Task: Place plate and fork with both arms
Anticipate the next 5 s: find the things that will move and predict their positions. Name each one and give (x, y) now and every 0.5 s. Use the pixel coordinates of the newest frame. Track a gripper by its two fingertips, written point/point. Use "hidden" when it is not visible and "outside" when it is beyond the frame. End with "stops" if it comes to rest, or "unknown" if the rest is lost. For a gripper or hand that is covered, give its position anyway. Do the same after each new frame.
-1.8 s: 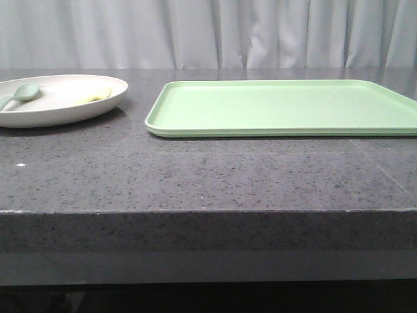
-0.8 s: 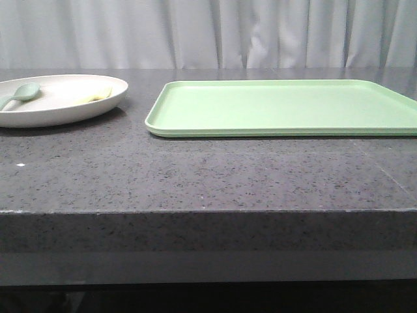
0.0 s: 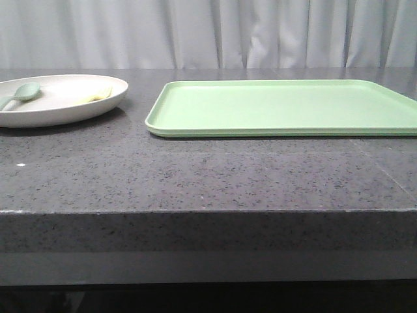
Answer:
cream round plate: (53, 100) (53, 100) (53, 100) (53, 100) (53, 100) (53, 100) (53, 100) (54, 100) (58, 97) (62, 95) (96, 84)
yellow plastic fork: (95, 96) (95, 96) (95, 96) (95, 96) (95, 96) (95, 96) (95, 96) (96, 96) (98, 96) (100, 95) (134, 84)
pale green spoon: (19, 95) (19, 95) (19, 95) (19, 95) (19, 95) (19, 95) (19, 95) (20, 95) (24, 91) (28, 88) (61, 78)
robot's left gripper: outside outside outside outside outside outside outside outside outside outside (2, 81)/(3, 80)

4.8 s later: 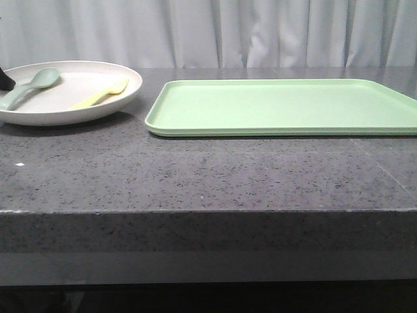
cream round plate: (65, 93) (138, 71) (211, 48) (281, 72) (297, 92) (297, 96) stops
yellow plastic fork: (101, 95) (177, 69) (254, 44) (314, 72) (327, 93) (325, 96) stops
pale green spoon: (31, 87) (101, 67) (172, 47) (235, 69) (251, 89) stops
robot's left gripper: outside (32, 70)/(34, 69) (138, 53)/(140, 51) (205, 75)/(206, 74) (221, 96)/(223, 94) (210, 89)/(225, 81) (141, 9)/(159, 5) outside outside outside outside
robot's right gripper: outside outside outside outside outside outside outside outside outside (340, 39)/(377, 39) (321, 61)/(343, 62)

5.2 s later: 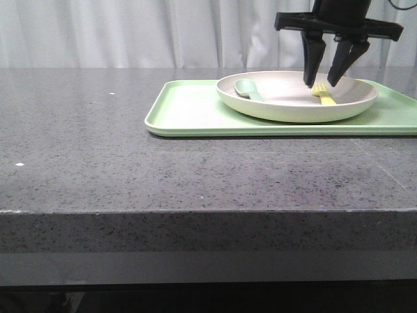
yellow plastic fork: (325, 96) (325, 96) (325, 96) (321, 96) (321, 96) (349, 52) (390, 64) (400, 89) (399, 107) stops
robot's right gripper: (313, 75)/(334, 77) (319, 84)/(341, 86) (316, 89)/(337, 92) (318, 92)/(328, 93) (318, 92)/(328, 93) (336, 45)/(347, 47) (386, 45)/(398, 46) (393, 99)/(404, 100) (388, 100)/(408, 102) (393, 56)/outside outside

